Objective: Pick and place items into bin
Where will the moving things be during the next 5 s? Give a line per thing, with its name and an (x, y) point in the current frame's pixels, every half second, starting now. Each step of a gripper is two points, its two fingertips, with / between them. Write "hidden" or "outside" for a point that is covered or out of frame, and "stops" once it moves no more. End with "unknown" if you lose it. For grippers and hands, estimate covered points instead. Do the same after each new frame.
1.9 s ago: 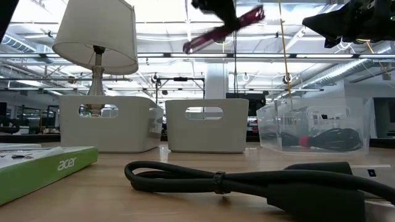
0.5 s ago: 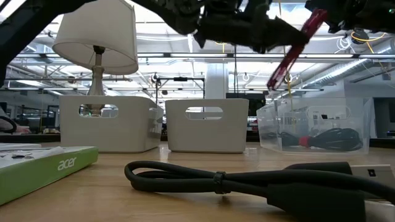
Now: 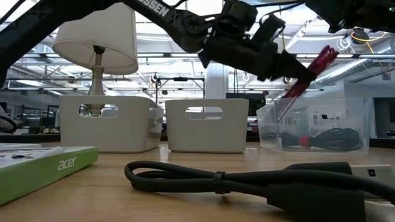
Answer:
red coiled cable: (307, 81) (307, 81) (317, 103) (327, 125) stops
black USB cable: (275, 187) (275, 187) (275, 187) (275, 187) (275, 187) (275, 187) (275, 187) (275, 187) (275, 187) (275, 187) (266, 141)
robot's left gripper: (316, 75)/(316, 76) (315, 77)/(315, 77) (307, 81)/(311, 83) (303, 11)/(302, 5) outside outside (226, 28)/(222, 21) (199, 67)/(179, 53) (223, 96)/(191, 62) (220, 187)/(196, 217) (216, 200)/(214, 203)
robot's right gripper: (308, 3)/(308, 3) (308, 2)/(308, 2) (308, 3)/(308, 3) (306, 7)/(306, 7) (304, 12)/(304, 12) (300, 17)/(300, 17) (299, 18)/(299, 18) (299, 25)/(299, 25) stops

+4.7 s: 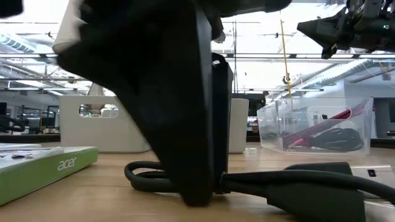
black USB cable: (275, 187) (260, 110) (245, 33) (262, 28) (293, 52) (298, 81) (296, 99) (296, 98) (298, 100) (301, 112) (308, 129)
robot's left gripper: (217, 197)/(198, 216) (220, 177)/(219, 178) (228, 27)/(228, 27) (255, 37)/(254, 37) (282, 62)/(282, 63) (291, 98)/(291, 99) (290, 99)/(289, 99) (290, 100)/(289, 100) (291, 106)/(291, 106) (294, 105)/(291, 109) (288, 91)/(281, 99)
robot's right gripper: (299, 27)/(299, 27) (298, 28)/(298, 28) (297, 36)/(297, 36) (302, 31)/(302, 31) (306, 29)/(306, 29) (309, 21)/(309, 21) stops

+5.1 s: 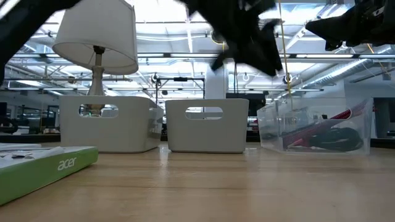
robot's left gripper: (282, 72)/(276, 78) outside outside outside outside outside outside (100, 27)/(100, 26) stops
robot's right gripper: (309, 26)/(309, 26) (309, 21)/(309, 21) (310, 22)/(310, 22) (309, 24)/(309, 24) (307, 27)/(306, 28) (316, 23)/(313, 25) outside outside outside outside (122, 21)/(101, 16)

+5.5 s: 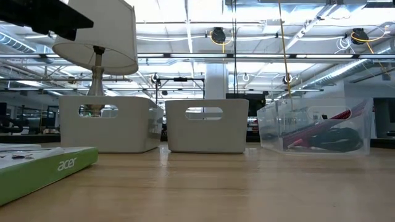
green and white Acer box: (37, 168) (37, 168) (37, 168) (37, 168) (36, 169) (32, 171) (28, 172) (25, 174) hidden hidden hidden
robot's left gripper: (94, 24)/(92, 23) (89, 38)/(87, 37) (90, 29)/(87, 29) (84, 26)/(28, 22) (99, 88)/(45, 99) (97, 123)/(58, 132) (79, 155)/(26, 169) (44, 162)/(40, 163) outside outside (139, 60)/(139, 60)
robot's right gripper: outside (267, 0)/(267, 0) (298, 12)/(298, 12) (297, 19)/(297, 20) stops

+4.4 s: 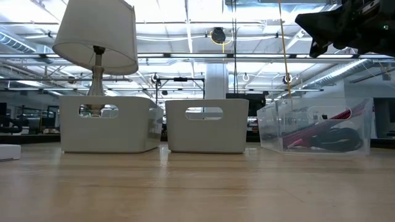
green and white Acer box: hidden hidden hidden (123, 85) (119, 97) (115, 108) (114, 113) hidden hidden hidden hidden
robot's left gripper: outside (142, 48)/(142, 48) (132, 79)/(132, 79) (116, 92)/(117, 92) (111, 98)/(112, 98) (110, 110)/(111, 110) (112, 113)/(115, 113) (114, 81)/(123, 80) (47, 57)/(43, 55) outside outside
robot's right gripper: (297, 19)/(297, 19) (297, 20)/(297, 20) (299, 11)/(299, 11) (299, 11)/(299, 11) (299, 10)/(299, 10) (299, 10)/(299, 10) (300, 8)/(300, 8) (300, 9)/(300, 9) (303, 5)/(303, 5) (303, 29)/(303, 29) (302, 29)/(302, 29)

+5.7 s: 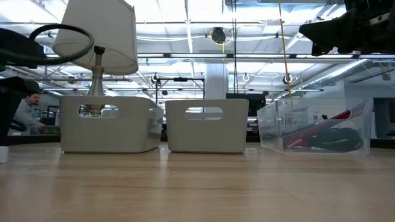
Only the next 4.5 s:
white and green flat box: (2, 155) (10, 139) (57, 79) (121, 41) (140, 80) (128, 94) (117, 102) hidden hidden hidden
robot's left gripper: outside outside (40, 72)/(40, 72) (129, 58)/(129, 57) (138, 101)/(138, 100) (112, 99)/(112, 99) (107, 105)/(108, 105) (108, 116)/(111, 116) (111, 96)/(119, 96) (53, 55)/(48, 49)

